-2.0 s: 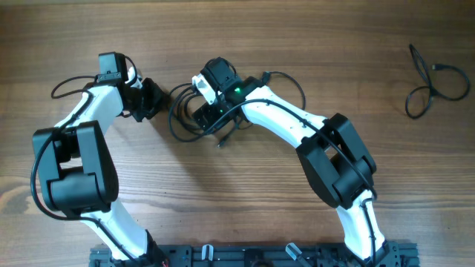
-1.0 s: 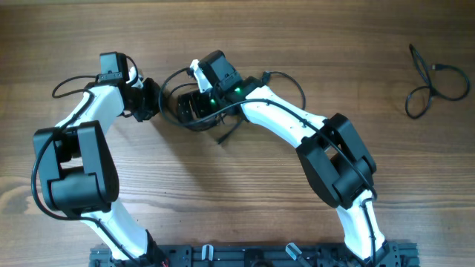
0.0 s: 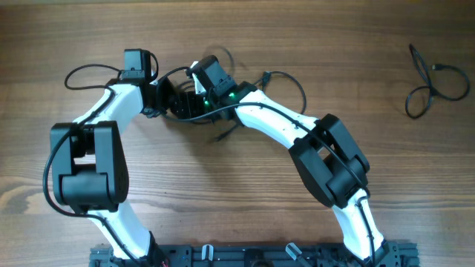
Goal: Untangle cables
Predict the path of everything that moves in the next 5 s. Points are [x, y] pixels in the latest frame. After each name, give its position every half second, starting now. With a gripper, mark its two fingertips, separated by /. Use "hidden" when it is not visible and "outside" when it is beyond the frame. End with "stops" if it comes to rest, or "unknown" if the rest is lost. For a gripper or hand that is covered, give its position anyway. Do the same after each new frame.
long black cable: [241, 106] [243, 105] [256, 106] stops
short black cable: [205, 89] [190, 85] stops
robot's left gripper: [173, 100]/[173, 100] [159, 104]/[160, 104] [163, 103]/[163, 103] stops
robot's right gripper: [173, 110]/[197, 107] [213, 107]/[235, 107] [220, 97]/[243, 97] [172, 117]/[193, 102] [170, 116]/[192, 100] [186, 101]/[213, 97] [195, 104]/[211, 106] [195, 105]/[209, 107] [188, 112]/[201, 114] [187, 110]/[201, 112] [193, 113]/[198, 113]

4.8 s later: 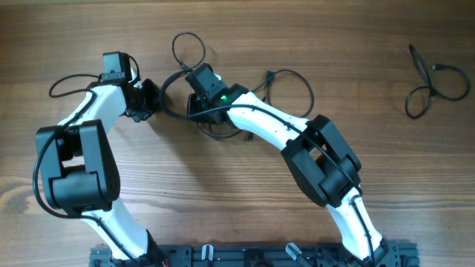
long black cable: [257, 105] [257, 105] [256, 96] [271, 88] [321, 89] [373, 90] [395, 119] [399, 125] stops
robot's right gripper: [189, 112]/[201, 113] [195, 112]/[195, 112] [194, 100]/[194, 100] [249, 67]/[250, 67] [344, 70]/[345, 70] [413, 73]/[413, 73] [405, 69]/[425, 77] [348, 88]/[362, 91] [333, 105]/[334, 105] [343, 113]/[343, 113] [321, 103]/[326, 104]

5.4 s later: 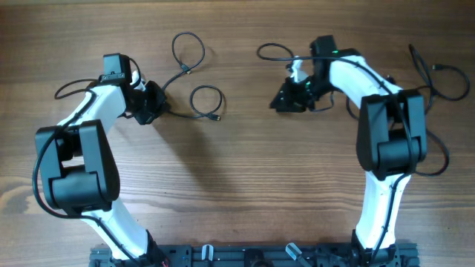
short black cable: [190, 82] [190, 82] [190, 82] [190, 82] [190, 82] [190, 82] [190, 83] [190, 83] [204, 95] [233, 88] [308, 87]
robot's left gripper: [170, 106]/[170, 106] [167, 115]/[167, 115] [152, 120]/[155, 117] [154, 118]/[160, 112] [154, 118]/[160, 112] [154, 118]/[160, 112] [154, 118]/[160, 112] [154, 118]/[160, 112] [150, 121]/[164, 108] [145, 126]/[168, 103] [145, 126]/[168, 103]
robot's right gripper: [270, 107]/[276, 109] [218, 105]/[221, 104] [215, 107]/[220, 106] [225, 105]/[229, 105] [242, 98]/[242, 98] [226, 94]/[247, 96] [207, 109]/[221, 111] [214, 110]/[216, 110] [237, 111]/[238, 111] [270, 77]/[271, 77] [372, 47]/[372, 47]

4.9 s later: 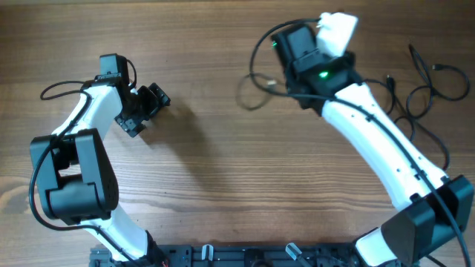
short black cable: [288, 89] [386, 79] [404, 79] [408, 79] stops
robot's left gripper: [145, 126]/[168, 103] [145, 126]/[168, 103] [145, 126]/[168, 103] [145, 126]/[168, 103] [145, 125]/[168, 103] [145, 125]/[168, 103] [145, 125]/[168, 103] [145, 125]/[168, 103] [145, 125]/[168, 103] [145, 124]/[168, 101] [127, 95]/[152, 71]
robot's right gripper: [347, 51]/[348, 51] [446, 60]/[446, 60] [432, 64]/[460, 94] [424, 65]/[453, 94] stops

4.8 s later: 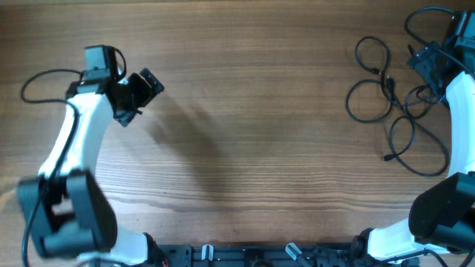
robot's left gripper: [137, 109]/[160, 85] [120, 93]/[146, 68] [105, 121]/[135, 95] [126, 142]/[151, 120] [134, 153]/[159, 134] [135, 157]/[161, 141] [138, 174]/[165, 157] [138, 156]/[168, 146] [137, 144]/[171, 141] stops

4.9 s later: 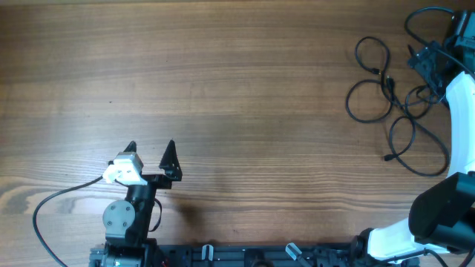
robot's right gripper: [424, 64]/[452, 93] [423, 64]/[452, 93] [424, 64]/[452, 93] [424, 64]/[452, 93] [424, 64]/[453, 93] [424, 63]/[453, 93] [422, 60]/[451, 90] [422, 36]/[461, 69] [458, 54]/outside [413, 106]/[453, 138] [357, 121]/[389, 139]

